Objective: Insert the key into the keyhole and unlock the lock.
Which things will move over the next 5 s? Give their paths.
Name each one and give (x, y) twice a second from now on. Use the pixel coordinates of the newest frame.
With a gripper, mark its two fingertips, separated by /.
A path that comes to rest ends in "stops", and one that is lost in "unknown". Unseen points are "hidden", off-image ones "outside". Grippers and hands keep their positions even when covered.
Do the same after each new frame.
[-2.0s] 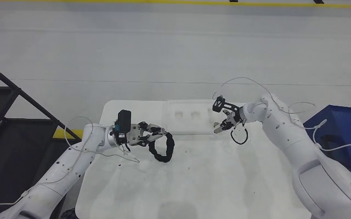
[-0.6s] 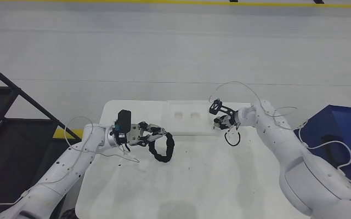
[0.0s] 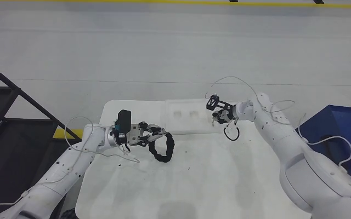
black chain lock: (162, 146) (162, 146) (162, 146) (163, 146) (166, 145) (184, 148) (189, 150) (192, 148) (197, 144) (204, 146) (205, 145)
small silver key: (213, 122) (208, 119) (211, 128) (215, 132) (216, 134) (215, 139) (214, 140) (215, 136) (218, 131) (222, 130) (222, 129)
robot's left gripper: (163, 131)/(163, 132) (163, 131)/(163, 132) (163, 131)/(163, 132) (163, 131)/(163, 132) (168, 132)/(168, 133) (186, 139)/(186, 140) (192, 141)/(192, 142) (203, 147)/(203, 148) (204, 136)/(204, 137) (209, 134)/(210, 135) (210, 134)/(210, 135)
robot's right gripper: (213, 119)/(213, 119) (207, 118)/(207, 118) (210, 130)/(210, 130) (217, 130)/(217, 130) (215, 134)/(215, 133) (217, 138)/(218, 137) (215, 139)/(215, 139) (215, 135)/(215, 135) (219, 131)/(220, 131) (223, 129)/(223, 129) (222, 128)/(223, 128)

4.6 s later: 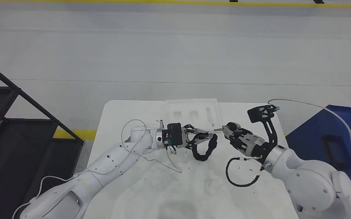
robot's left gripper: (210, 134)/(210, 135) (210, 134)/(210, 135) (211, 133)/(211, 135) (214, 132)/(214, 133) (213, 131)/(213, 132) (212, 130)/(212, 131) (212, 130)/(213, 131) (213, 130)/(213, 131) (214, 129)/(214, 131) stops
robot's right gripper: (222, 128)/(223, 128) (222, 128)/(223, 128) (224, 127)/(224, 127) (227, 123)/(227, 123) (223, 130)/(223, 129) (222, 129)/(222, 129) (222, 130)/(222, 130) (223, 129)/(223, 129) (221, 130)/(221, 130) (219, 132)/(219, 132) (214, 129)/(228, 123)

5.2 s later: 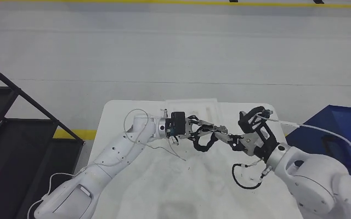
black chain lock: (206, 139) (199, 154) (197, 154) (196, 154) (196, 155) (196, 155) (200, 157) (201, 159) (199, 162) (197, 165) (196, 167)
small silver key: (222, 130) (218, 144) (217, 145) (216, 146) (215, 147) (216, 146) (217, 145) (214, 148) (211, 163) (210, 172) (211, 175)
robot's left gripper: (214, 127)/(214, 128) (210, 141)/(210, 142) (207, 142)/(207, 143) (207, 143)/(207, 144) (208, 144)/(208, 146) (208, 144)/(208, 146) (209, 144)/(209, 145) (207, 145)/(207, 146) (204, 162)/(203, 163) (204, 173)/(204, 175) (204, 134)/(197, 166)
robot's right gripper: (213, 136)/(238, 116) (216, 172)/(231, 130) (216, 172)/(229, 130) (212, 175)/(216, 133) (211, 157)/(211, 144) (214, 146)/(214, 144) (216, 144)/(216, 143) (213, 148)/(221, 133) (215, 158)/(238, 122) (213, 157)/(235, 123) (212, 152)/(229, 120)

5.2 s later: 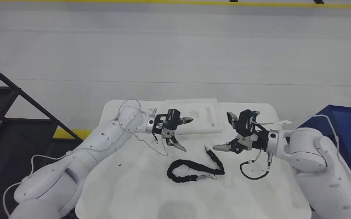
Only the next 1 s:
robot's left gripper: (193, 118)/(186, 152) (173, 81)/(172, 118) (169, 70)/(168, 108)
robot's right gripper: (214, 151)/(224, 117) (217, 137)/(221, 100) (217, 128)/(220, 91)

